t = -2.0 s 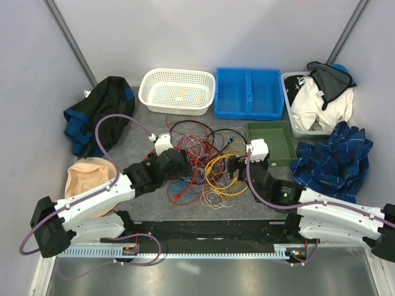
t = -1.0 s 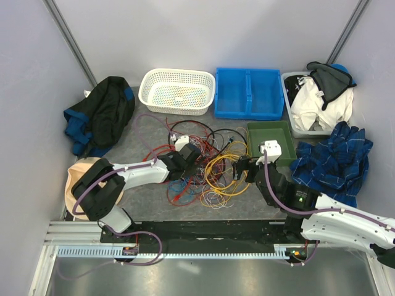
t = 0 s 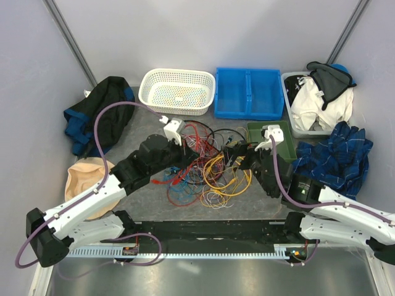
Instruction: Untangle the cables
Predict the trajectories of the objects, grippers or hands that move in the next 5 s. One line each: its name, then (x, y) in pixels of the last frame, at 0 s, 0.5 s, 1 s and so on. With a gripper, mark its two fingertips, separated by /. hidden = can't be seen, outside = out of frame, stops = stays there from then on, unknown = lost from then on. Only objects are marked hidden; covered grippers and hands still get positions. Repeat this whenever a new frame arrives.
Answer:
thick red network cable: (188, 153) (186, 151) (188, 154) (188, 155) (192, 127) (187, 132) (181, 126) (172, 101) (170, 77) (180, 80) (183, 89)
robot's left gripper: (198, 154)/(198, 154) (197, 162)/(197, 162) (198, 166)/(198, 166) (197, 168)/(197, 168) (176, 161)/(194, 167) (178, 142)/(195, 149) (203, 145)/(204, 145) (190, 92)/(190, 92) (188, 71)/(188, 71) (179, 58)/(196, 53) (185, 113)/(203, 112)
robot's right gripper: (223, 146)/(244, 144) (206, 144)/(226, 143) (194, 142)/(211, 140) (197, 140)/(201, 140) (206, 115)/(206, 115) (199, 121)/(199, 121) (196, 124)/(203, 123) (229, 128)/(246, 128) (231, 149)/(247, 149) (233, 155)/(250, 155) (234, 155)/(251, 154)

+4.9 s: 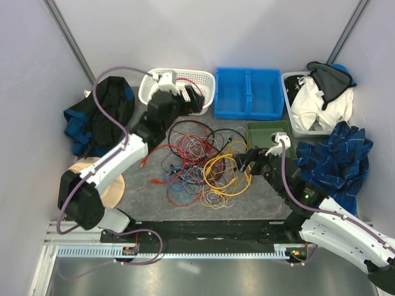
thick red network cable: (165, 163) (165, 163) (171, 148) (181, 135) (199, 147) (206, 148) (210, 142) (210, 139) (190, 122) (176, 87) (182, 90)
robot's left gripper: (183, 100)/(202, 98) (172, 160)/(188, 157) (186, 160)/(188, 160) (195, 133)/(195, 133) (208, 167)/(208, 167) (206, 165)/(209, 170) (177, 144)/(197, 152) (209, 150)/(221, 162) (215, 141)/(215, 141) (188, 79)/(188, 79) (176, 80)/(193, 73)
robot's right gripper: (234, 155)/(251, 155) (234, 159)/(250, 158) (234, 160)/(250, 160) (231, 159)/(246, 158) (212, 146)/(227, 144) (209, 148)/(210, 148) (218, 137)/(218, 137) (215, 136)/(215, 136) (217, 132)/(234, 132) (236, 140)/(254, 142) (235, 145)/(255, 147)

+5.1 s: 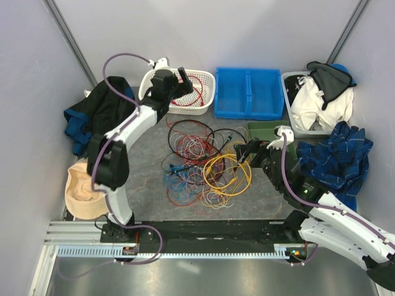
thin red wire: (196, 151) (196, 151) (196, 151) (196, 151) (196, 151) (196, 151) (196, 151) (192, 136) (190, 130) (190, 127) (190, 126)
robot's left gripper: (173, 90)/(191, 84) (188, 142)/(204, 144) (192, 159)/(204, 161) (198, 146)/(198, 146) (195, 127)/(215, 131) (197, 153)/(212, 152) (203, 155)/(203, 155) (191, 104)/(191, 104) (198, 99)/(198, 99) (197, 98)/(197, 98) (186, 104)/(186, 104)
robot's right gripper: (236, 145)/(255, 147) (238, 148)/(256, 149) (240, 153)/(258, 156) (240, 154)/(258, 156) (235, 154)/(253, 155) (238, 154)/(256, 155) (239, 155)/(257, 157) (234, 154)/(252, 155) (216, 144)/(233, 141) (202, 139)/(219, 135) (211, 127)/(211, 127)

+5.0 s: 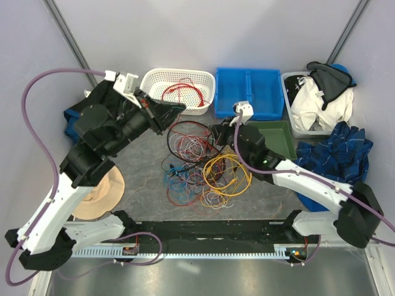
thin red wire: (189, 126) (203, 125) (204, 127) (203, 128) (203, 130) (205, 129) (206, 128) (206, 128) (207, 129) (206, 131) (205, 132)
robot's left gripper: (184, 105)/(185, 105) (165, 130)/(185, 134) (182, 125)/(196, 142) (200, 124)/(214, 145) (220, 136)/(221, 137) (197, 116)/(213, 133) (195, 112)/(215, 129) (178, 94)/(193, 115) (192, 109)/(191, 125) (206, 120)/(200, 131) (218, 147)/(208, 175)
robot's right gripper: (212, 125)/(212, 125) (228, 97)/(228, 97) (227, 106)/(227, 106) (220, 111)/(220, 111) (218, 114)/(218, 114) (223, 113)/(223, 113) (223, 113)/(223, 113) (224, 114)/(224, 114) (226, 114)/(226, 114) (222, 116)/(222, 116) (217, 115)/(217, 115)

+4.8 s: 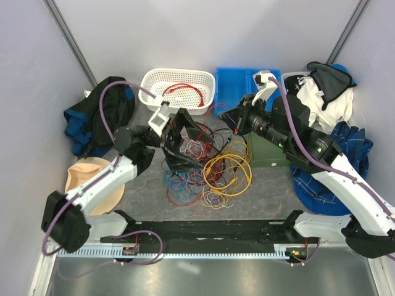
thin red wire: (206, 132) (205, 132) (207, 134) (208, 136) (204, 137) (204, 133) (205, 132) (206, 132) (205, 128) (199, 117) (194, 84)
robot's left gripper: (213, 141)/(203, 165) (220, 140)/(216, 166) (213, 135)/(213, 162) (213, 129)/(216, 155) (222, 139)/(222, 154) (218, 141)/(217, 157) (215, 137)/(216, 157) (213, 131)/(217, 154) (217, 137)/(218, 147) (215, 124)/(215, 124) (204, 64)/(204, 64)
robot's right gripper: (220, 115)/(220, 115) (218, 115)/(218, 115) (224, 118)/(224, 118) (223, 125)/(223, 125) (214, 123)/(214, 123) (217, 115)/(217, 115) (220, 114)/(220, 114) (222, 114)/(222, 114) (222, 114)/(222, 114) (216, 117)/(236, 113) (231, 133)/(252, 130)

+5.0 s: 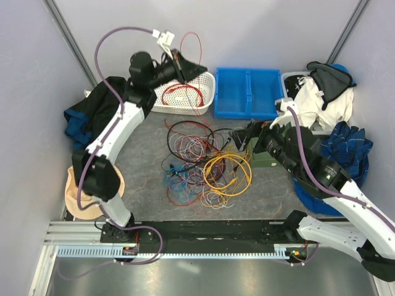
thin red wire: (194, 86) (185, 40) (177, 61) (180, 83) (180, 92) stops
thick yellow network cable: (226, 175) (226, 175) (226, 175) (226, 175) (226, 175) (226, 175) (227, 174) (226, 165) (220, 158) (217, 156) (218, 151)
robot's left gripper: (205, 69)/(205, 69) (192, 25)/(192, 25) (182, 28)/(182, 28) (173, 48)/(186, 45) (167, 56)/(183, 51) (194, 149)/(212, 148) (204, 167)/(219, 170) (205, 157)/(205, 157) (191, 144)/(191, 144) (190, 146)/(190, 146) (186, 146)/(189, 147)
robot's right gripper: (231, 131)/(252, 128) (232, 150)/(252, 148) (232, 156)/(252, 153) (233, 156)/(254, 155) (236, 155)/(257, 153) (237, 160)/(256, 159) (245, 161)/(265, 161) (245, 161)/(265, 162) (242, 149)/(262, 149) (226, 144)/(245, 142) (230, 136)/(230, 136)

